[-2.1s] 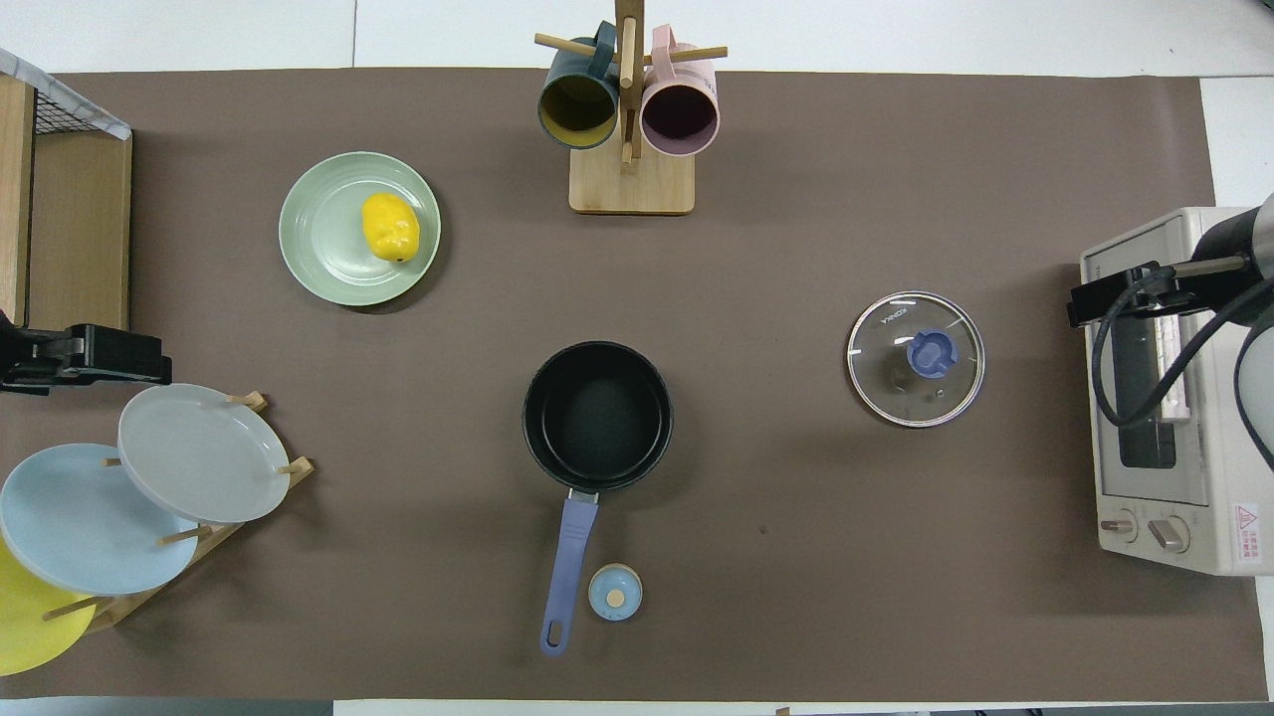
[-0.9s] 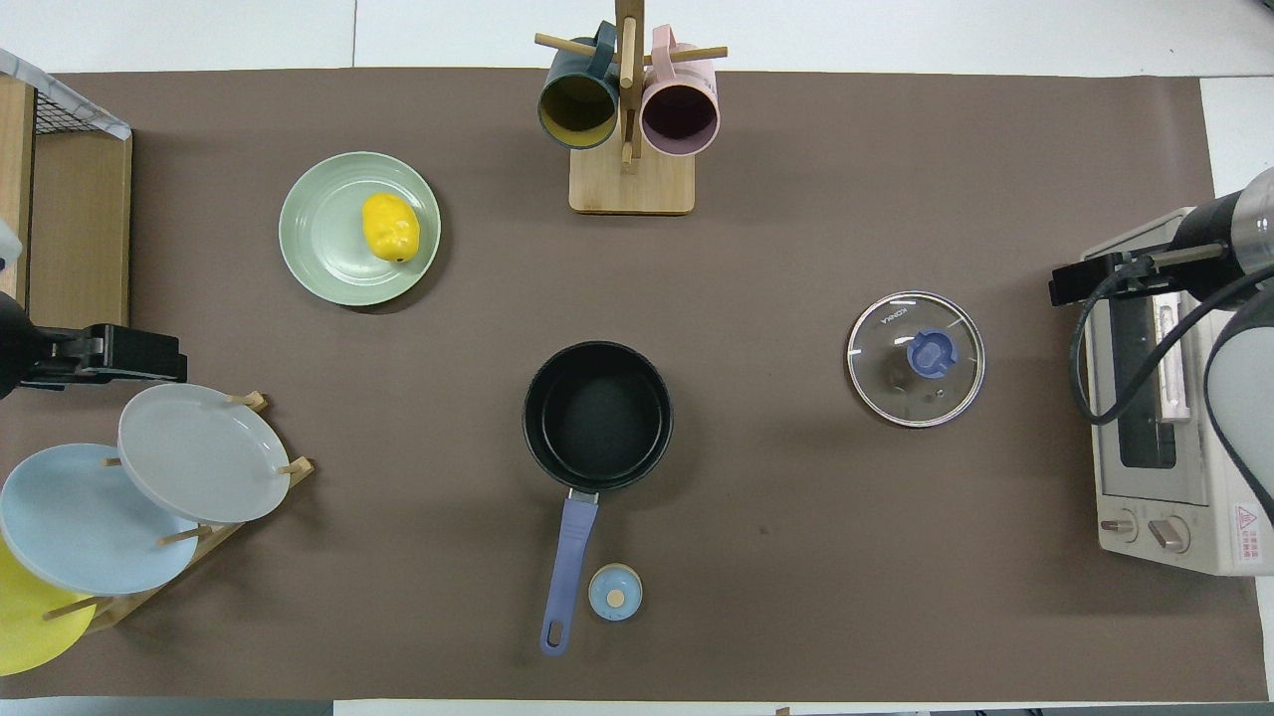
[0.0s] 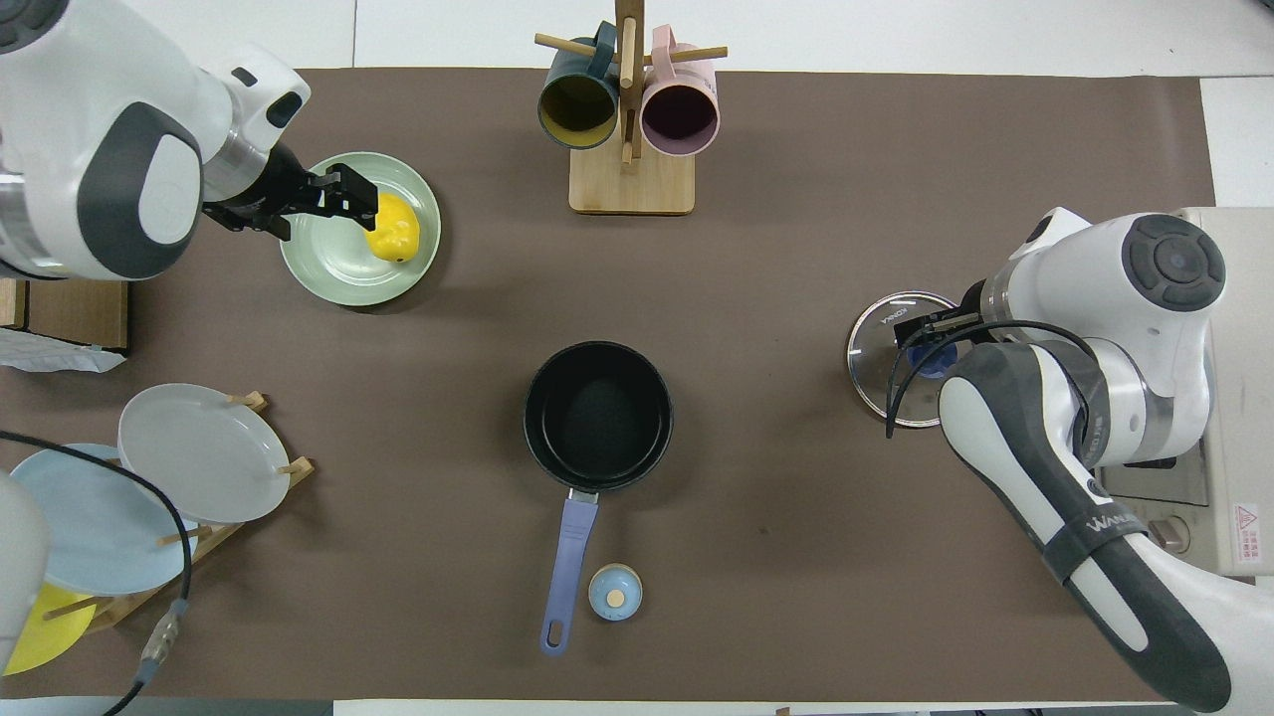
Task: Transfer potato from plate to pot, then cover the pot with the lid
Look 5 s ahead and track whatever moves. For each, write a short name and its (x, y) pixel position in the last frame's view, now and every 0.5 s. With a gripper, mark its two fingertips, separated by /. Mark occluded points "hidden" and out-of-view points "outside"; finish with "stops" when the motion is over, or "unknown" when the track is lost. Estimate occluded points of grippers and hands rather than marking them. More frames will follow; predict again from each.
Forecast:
yellow potato: (390, 227) (390, 227) (390, 228) (390, 229) (375, 210) (393, 235) (586, 412) (602, 433) (605, 440) (594, 442) (581, 434)
glass lid with blue knob: (916, 360) (916, 360) (916, 360) (916, 360) (918, 358) (921, 358) (938, 339) (959, 322) (966, 314) (960, 312) (884, 315)
robot's left gripper: (365, 217)/(288, 228) (396, 197)/(327, 209) (409, 206)/(345, 218) (407, 214)/(365, 222) (389, 188)/(344, 196) (519, 301)/(464, 313) (613, 399)/(566, 407) (619, 411)/(574, 417) (622, 421)/(578, 425) (622, 403)/(547, 411) (477, 312)/(382, 324)
robot's right gripper: (978, 322)/(906, 336) (951, 337)/(883, 351) (952, 345)/(885, 359) (955, 342)/(891, 356) (959, 342)/(905, 355) (952, 343)/(905, 354) (970, 318)/(919, 331) (1070, 278)/(1007, 292) (1013, 287)/(952, 305) (1004, 287)/(943, 304) (930, 292)/(865, 307)

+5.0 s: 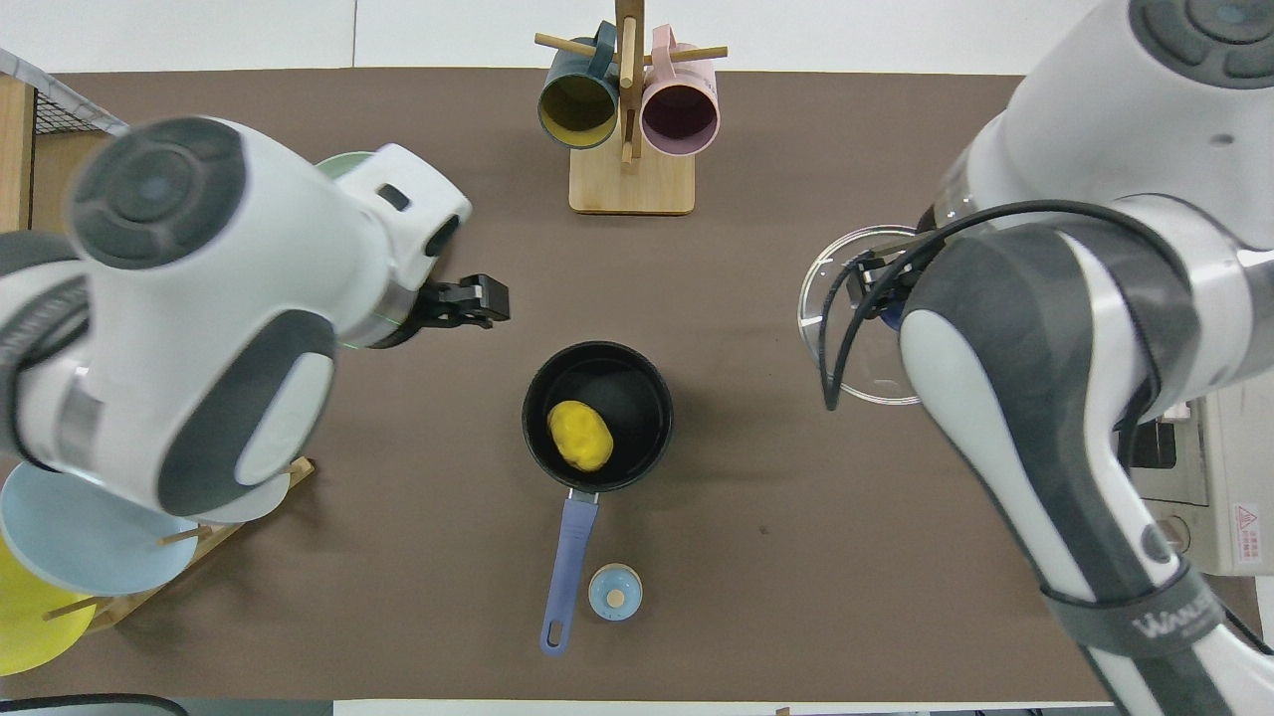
glass lid with blue knob: (890, 314) (645, 361) (601, 389) (601, 400) (599, 409) stops
robot's left gripper: (484, 314)/(389, 326) (229, 279)/(120, 282) (168, 291)/(56, 292) (157, 304)/(44, 307) (152, 304)/(39, 307) (149, 304)/(36, 307) (152, 308)/(40, 310) (156, 313)/(44, 316) (157, 316)/(45, 318) stops
robot's right gripper: (935, 291)/(870, 306) (679, 344)/(616, 350) (616, 385)/(558, 389) (627, 394)/(570, 398) (628, 402)/(573, 406) (623, 403)/(569, 407) (622, 406)/(567, 412) (635, 400)/(557, 408) (681, 355)/(593, 357) (998, 278)/(893, 287) (1166, 300)/(1059, 312)

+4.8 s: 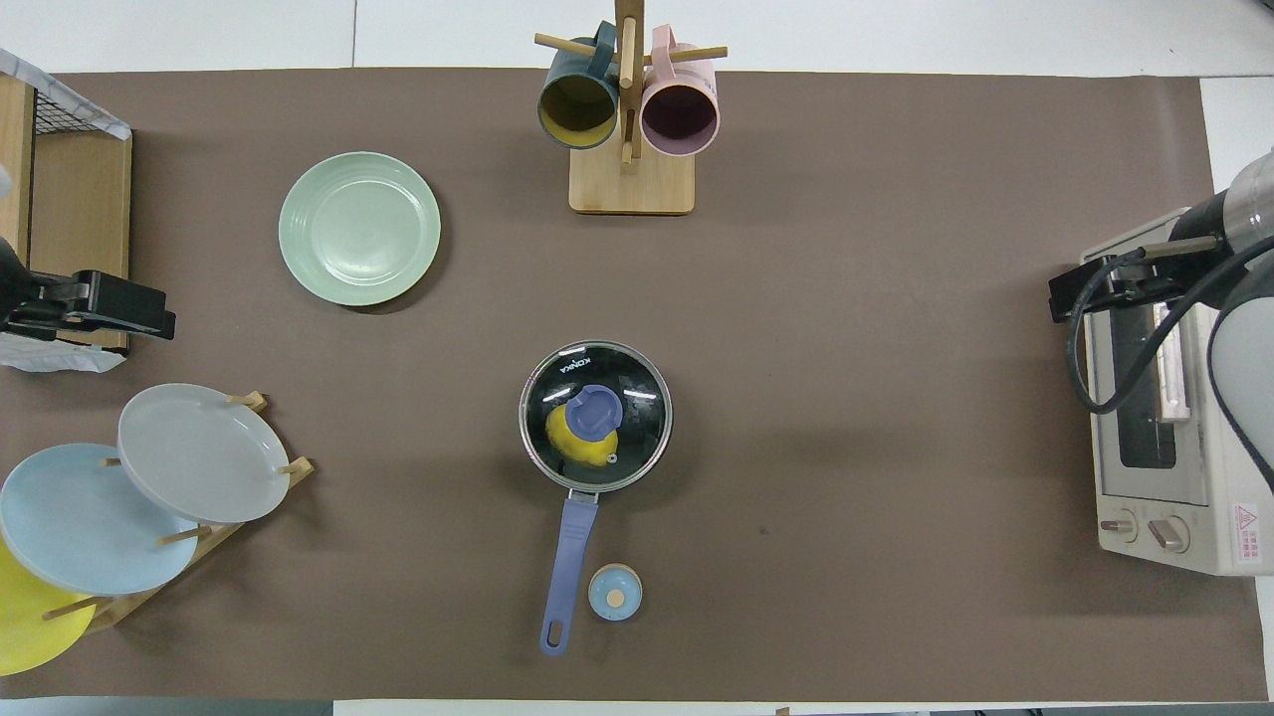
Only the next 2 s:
robot's right gripper: (1165, 295)/(1058, 308) (1182, 297)/(1073, 310) (1216, 299)/(1104, 308) (1226, 299)/(1114, 306) (1213, 300)/(1104, 306)

